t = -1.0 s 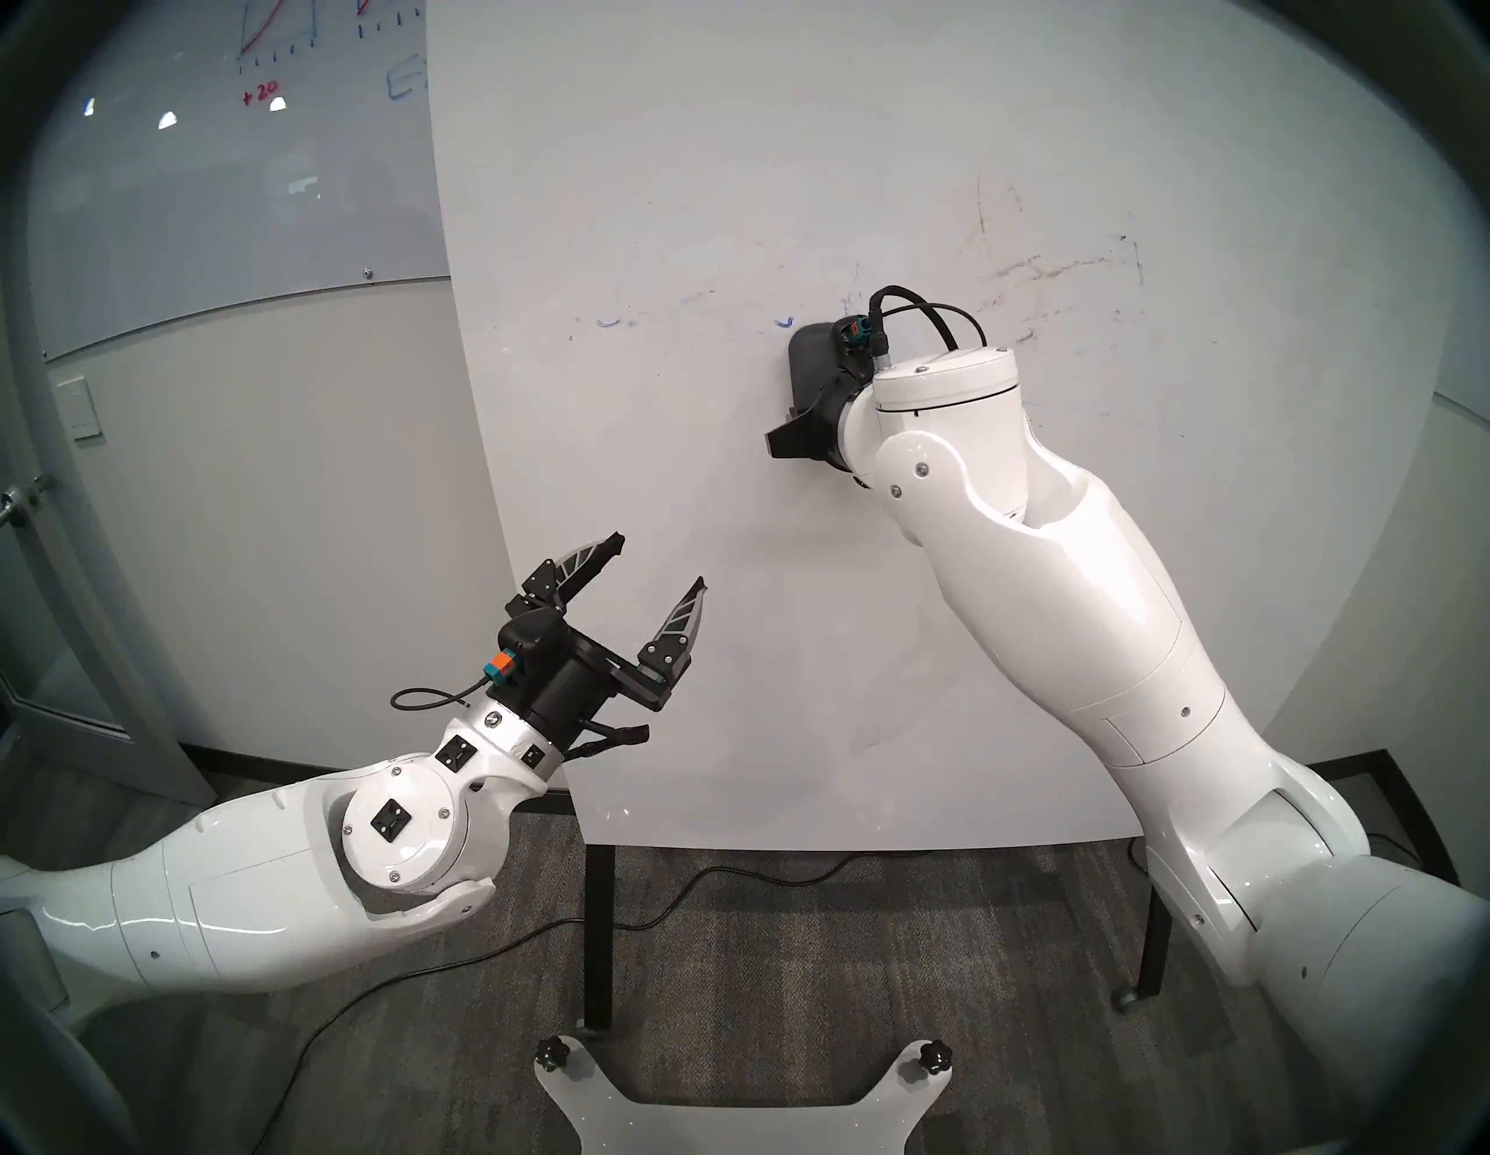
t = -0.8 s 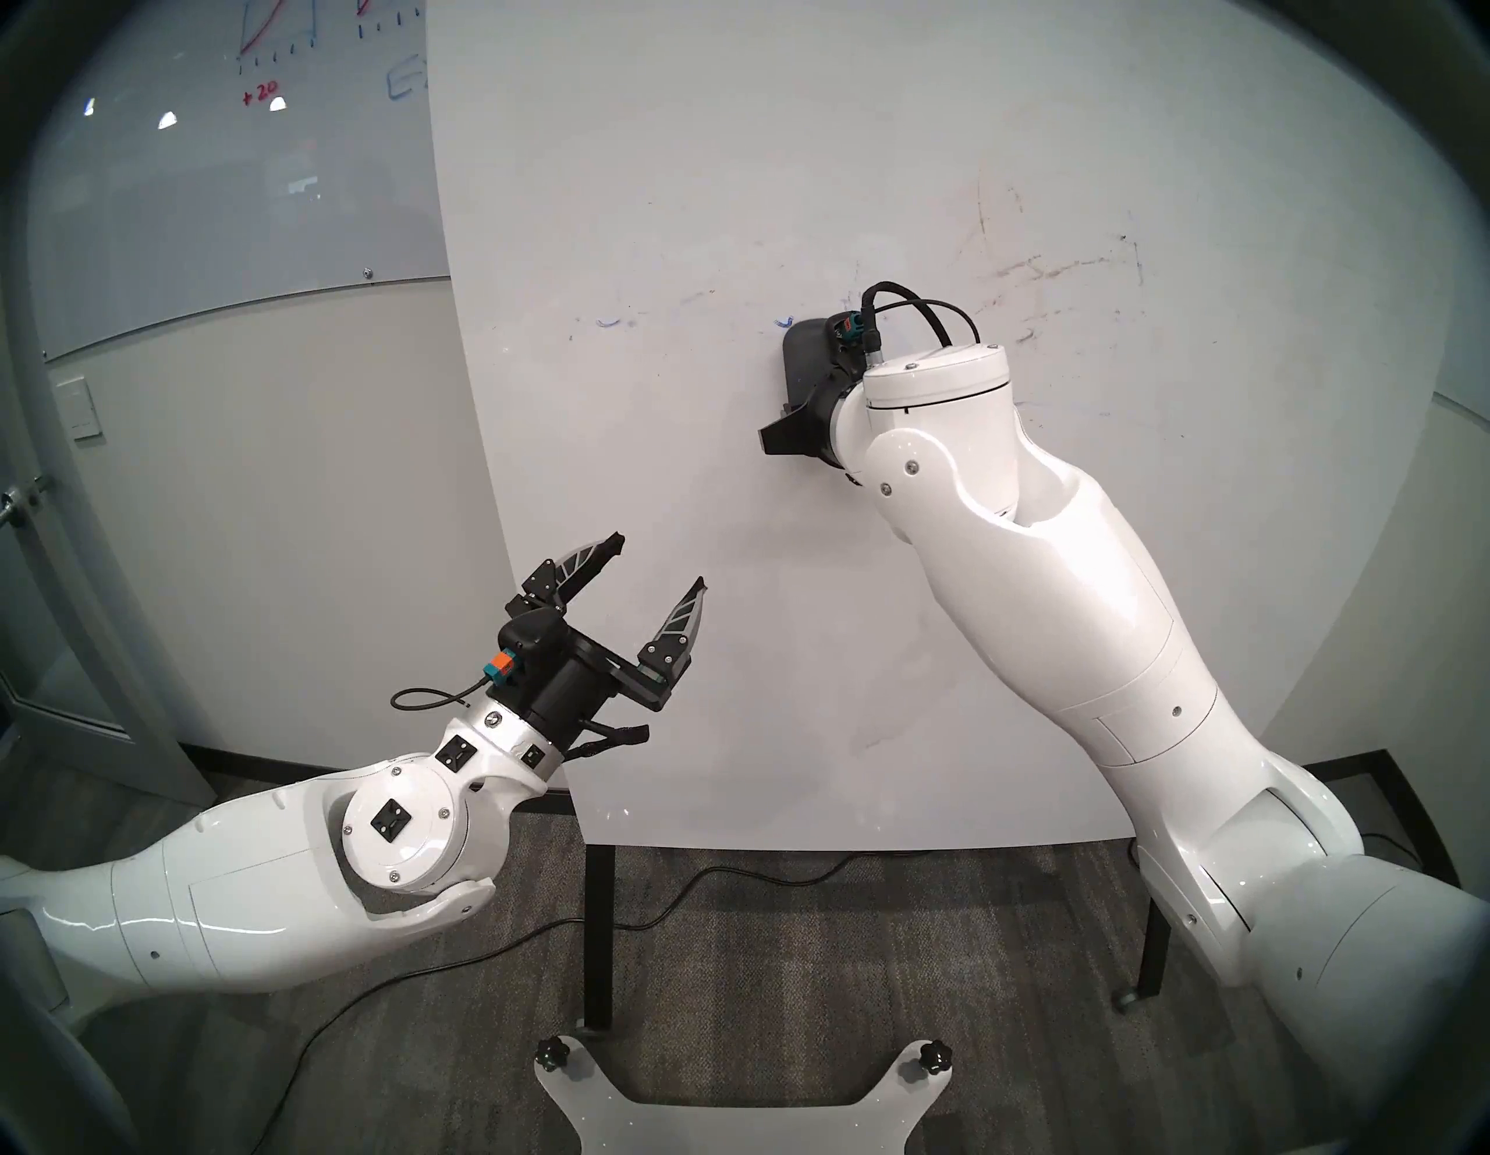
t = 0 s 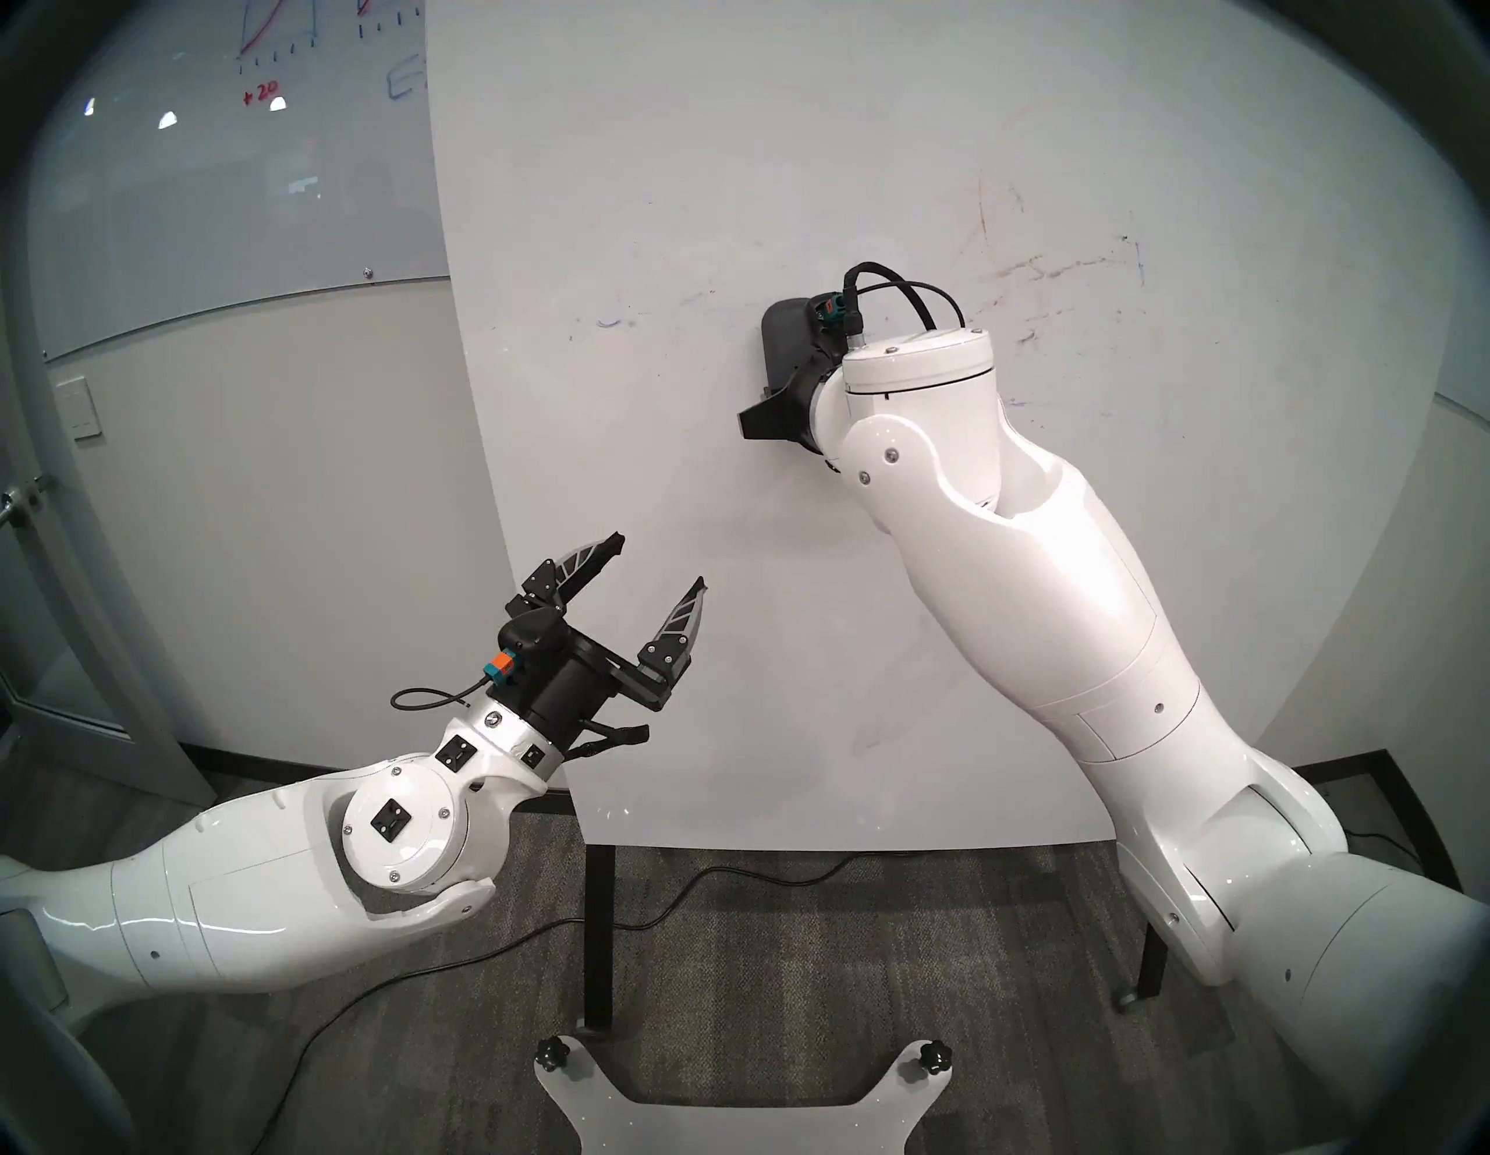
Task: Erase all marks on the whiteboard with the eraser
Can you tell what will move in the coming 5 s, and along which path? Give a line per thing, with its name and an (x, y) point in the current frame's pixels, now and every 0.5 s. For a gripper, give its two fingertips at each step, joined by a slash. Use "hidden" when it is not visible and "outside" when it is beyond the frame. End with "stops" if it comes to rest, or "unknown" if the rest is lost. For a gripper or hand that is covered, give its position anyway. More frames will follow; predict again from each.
dark gray whiteboard eraser: (796, 368) (787, 359) (791, 384) (791, 391) (790, 391) (794, 388) (819, 371) (845, 355) (857, 348) (863, 343) (877, 327)
robot's right gripper: (816, 387)/(780, 395) (809, 382)/(772, 390) (813, 409)/(778, 416) (814, 415)/(779, 423) (814, 410)/(779, 418) (816, 408)/(781, 416) (840, 390)/(805, 396) (866, 375)/(830, 380) (878, 367)/(842, 371) (880, 363)/(844, 367) (890, 352)/(854, 355)

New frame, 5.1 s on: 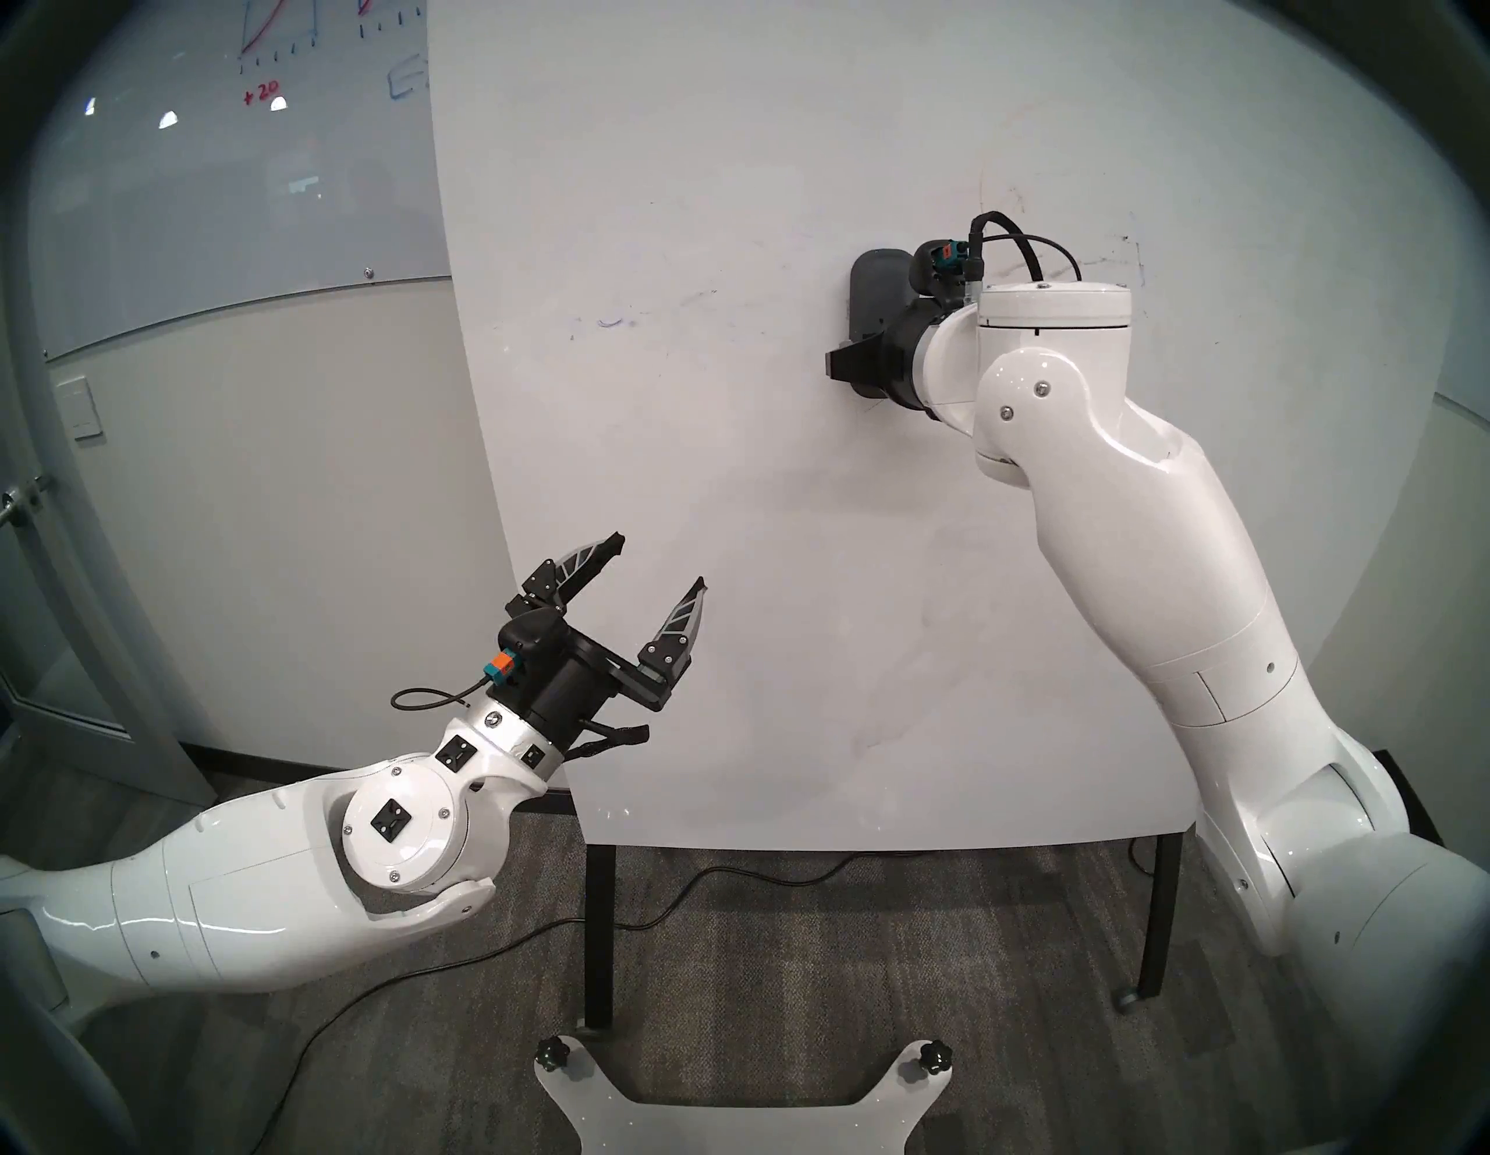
dark gray whiteboard eraser: (880, 324) (890, 312) (890, 306) (888, 302) (893, 302) (898, 304) (906, 305) stops
robot's right gripper: (896, 346)/(860, 348) (909, 330)/(871, 332) (905, 326)/(868, 327) (900, 320)/(864, 321) (916, 319)/(842, 313) (921, 323)/(843, 312) (953, 314)/(873, 300) (960, 325)/(875, 315) (941, 316)/(849, 310) (933, 320)/(829, 320) (906, 379)/(805, 373)

